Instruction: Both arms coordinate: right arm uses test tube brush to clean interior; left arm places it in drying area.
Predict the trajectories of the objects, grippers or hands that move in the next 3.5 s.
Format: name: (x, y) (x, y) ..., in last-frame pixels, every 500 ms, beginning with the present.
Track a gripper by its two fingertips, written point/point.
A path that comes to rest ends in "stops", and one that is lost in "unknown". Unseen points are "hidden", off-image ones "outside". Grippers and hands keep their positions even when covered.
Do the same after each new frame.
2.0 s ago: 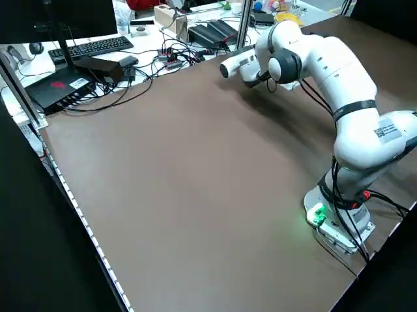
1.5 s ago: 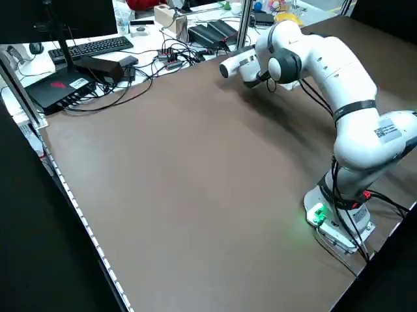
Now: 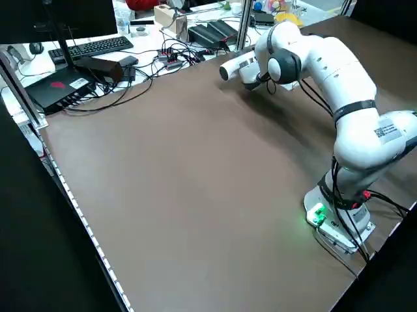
black robot gripper: (266, 47)/(271, 45) (263, 50)/(273, 45) (260, 52)/(276, 45) (250, 43)/(266, 36) (238, 33)/(254, 25) (232, 34)/(248, 24) (228, 34)/(244, 22) (230, 25)/(248, 11)

